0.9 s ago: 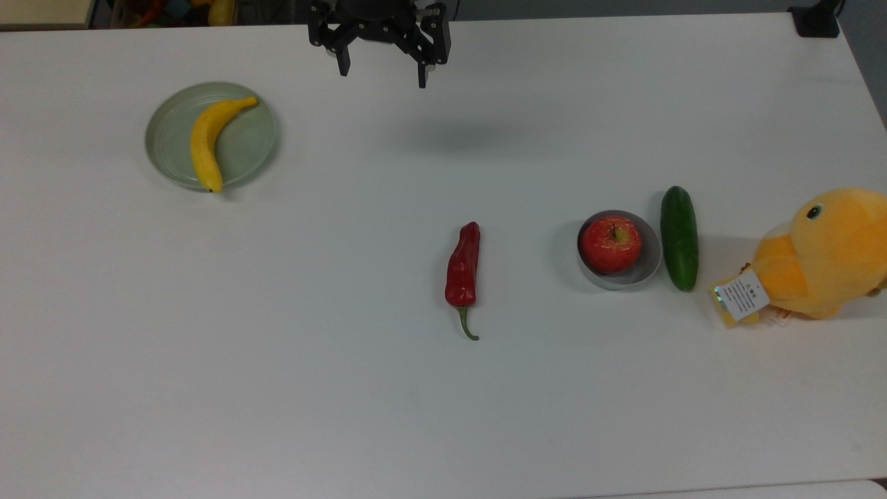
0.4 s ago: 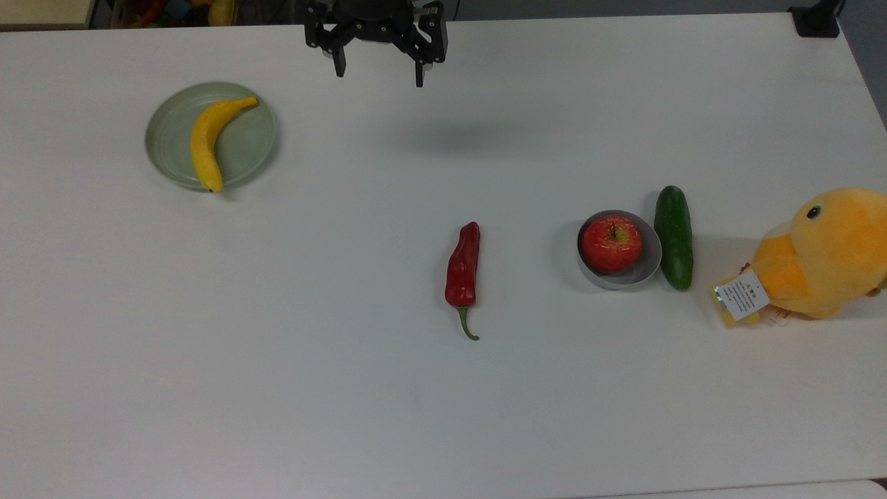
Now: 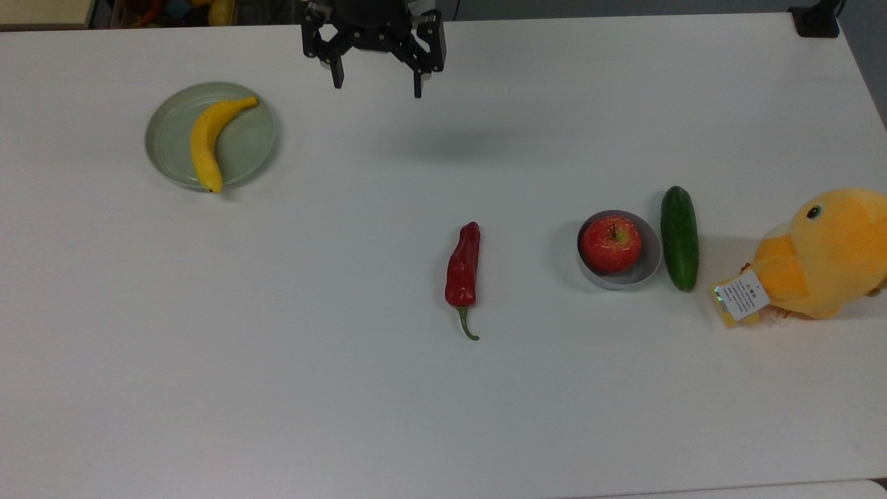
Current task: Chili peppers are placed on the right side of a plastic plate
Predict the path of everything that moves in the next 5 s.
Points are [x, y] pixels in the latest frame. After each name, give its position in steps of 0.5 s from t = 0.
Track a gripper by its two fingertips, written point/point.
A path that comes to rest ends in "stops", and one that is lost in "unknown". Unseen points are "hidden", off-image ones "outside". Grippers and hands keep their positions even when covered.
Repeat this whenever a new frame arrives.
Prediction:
red chili pepper: [463, 270] [463, 270] [463, 270] [463, 270] [463, 270] [462, 271] [451, 270] [365, 219] [246, 167] [134, 126] [114, 131]
gripper: [341, 86]/[414, 94] [357, 151]/[427, 159] [399, 217]/[463, 229] [440, 257]/[501, 267] [447, 266]/[507, 275] [447, 274]/[485, 280] [445, 279]/[472, 283] [375, 225]/[404, 226] [214, 158]/[244, 160] [122, 119]/[150, 123] [105, 128]/[132, 132]

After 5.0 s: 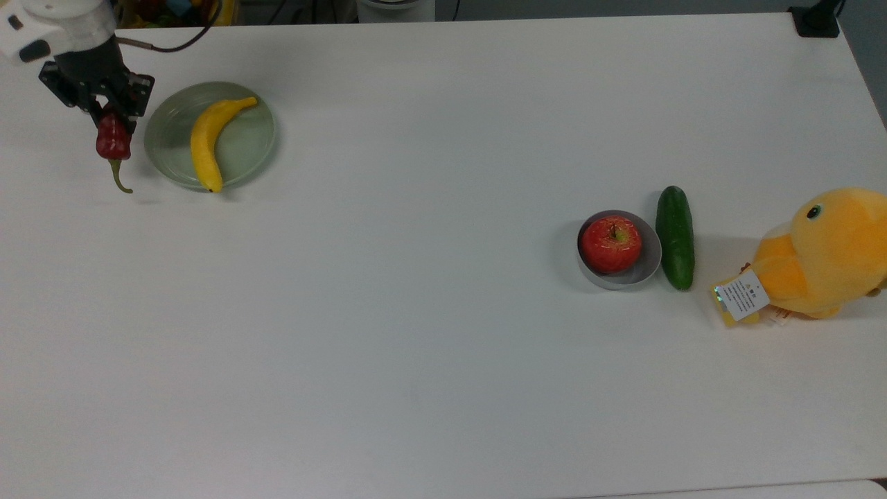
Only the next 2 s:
red chili pepper: [114, 130] [119, 142] [128, 148] stops
gripper: [104, 125]/[131, 129] [109, 138]/[135, 141] [92, 132]/[152, 138] [134, 139]/[196, 154] [272, 126]/[339, 143]

